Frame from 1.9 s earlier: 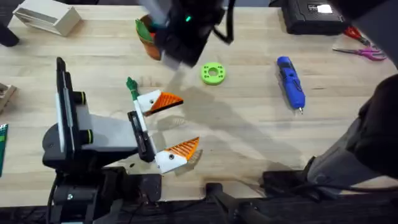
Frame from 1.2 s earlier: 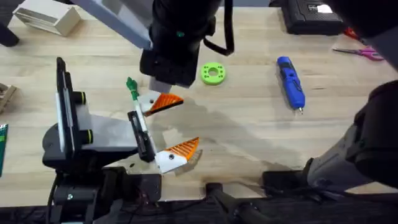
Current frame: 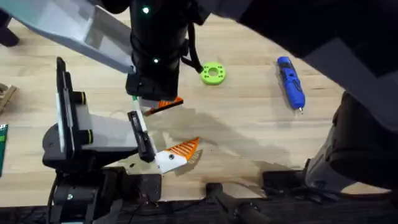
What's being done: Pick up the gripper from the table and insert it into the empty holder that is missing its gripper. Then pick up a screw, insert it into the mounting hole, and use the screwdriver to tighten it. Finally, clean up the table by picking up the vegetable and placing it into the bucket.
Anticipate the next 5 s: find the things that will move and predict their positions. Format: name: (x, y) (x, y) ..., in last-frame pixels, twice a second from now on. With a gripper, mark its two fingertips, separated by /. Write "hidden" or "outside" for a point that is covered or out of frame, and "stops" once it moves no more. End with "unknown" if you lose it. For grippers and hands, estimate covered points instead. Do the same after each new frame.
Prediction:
right gripper: (152, 101)/(152, 98) (152, 101)/(152, 98) (152, 102)/(152, 99) (151, 103)/(151, 100) (151, 103)/(151, 100) (151, 103)/(151, 100) (152, 103)/(152, 100) (151, 104)/(151, 100) (149, 116)/(151, 92) (150, 111)/(157, 75) (163, 74)/(170, 41)

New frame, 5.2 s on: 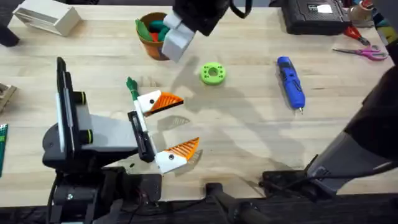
blue electric screwdriver: (291, 83) (291, 83) (291, 83) (291, 83) (291, 83) (291, 83) (291, 83) (290, 83) (289, 83) (291, 53) (291, 5)
small black screw: (152, 101) (152, 101) (152, 102) (152, 102) (158, 119) stops
left gripper: (183, 101)/(199, 137) (183, 101)/(199, 137) (184, 102)/(199, 137) (184, 102)/(199, 136) (190, 117)/(191, 119) stops
right gripper: (170, 58)/(176, 27) (231, 56)/(249, 34) (266, 58)/(293, 46) (278, 64)/(313, 61) (287, 65)/(326, 66) (281, 71)/(315, 68) (270, 79)/(302, 75) (271, 80)/(298, 77) (278, 78)/(297, 77) outside outside

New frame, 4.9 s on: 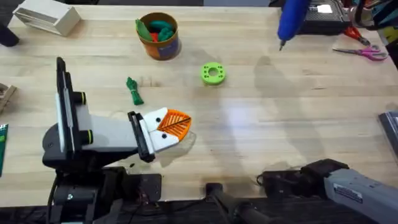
blue electric screwdriver: (297, 5) (254, 2) (211, 8) (168, 30) (157, 46) (151, 53) (145, 59) (141, 64) (141, 65) (140, 65) (148, 61)
right gripper: outside outside outside (156, 12)/(165, 4) (144, 47)/(153, 22) (140, 59)/(150, 31) (136, 70)/(148, 41) (133, 78)/(146, 48) (132, 79)/(145, 49) (132, 80)/(145, 50) (138, 69)/(151, 43)

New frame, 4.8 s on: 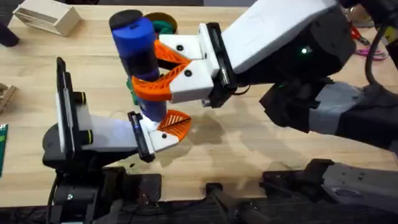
blue electric screwdriver: (140, 67) (160, 52) (181, 38) (205, 35) (234, 47) (263, 60) (274, 65) stops
small black screw: hidden hidden hidden (158, 119) (158, 119) (158, 119) (155, 112) (150, 101) (119, 84) (98, 72) hidden
left gripper: (190, 117)/(191, 119) (190, 117)/(191, 119) (190, 117)/(191, 119) (190, 117)/(191, 119) (190, 117)/(191, 119) (190, 117)/(191, 119) (187, 110)/(194, 126) (182, 99)/(198, 132) (155, 78)/(183, 103) (125, 58)/(164, 74) (95, 55)/(140, 63)
right gripper: (131, 81)/(144, 51) (149, 50)/(162, 31) (167, 20)/(179, 12) (190, 12)/(201, 9) (220, 39)/(229, 31) (251, 66)/(257, 53) (259, 73)/(268, 53) (251, 50)/(271, 30) (256, 45)/(273, 27) (269, 62)/(283, 44) (280, 82)/(297, 66)

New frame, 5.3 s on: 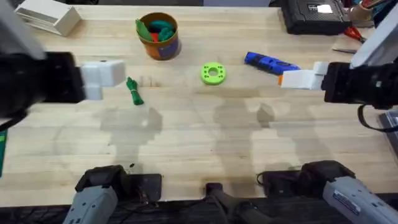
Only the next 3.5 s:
green toy vegetable bundle: (134, 91) (134, 91) (134, 91) (135, 91) (136, 85) (141, 57) (146, 29) (152, 30)
left gripper: (76, 61)/(122, 65) (67, 67)/(112, 68) (94, 82)/(131, 75) (126, 94)/(147, 86) (135, 90)/(142, 88) (139, 60)/(146, 58) (143, 30)/(150, 28) (137, 33)/(164, 31)

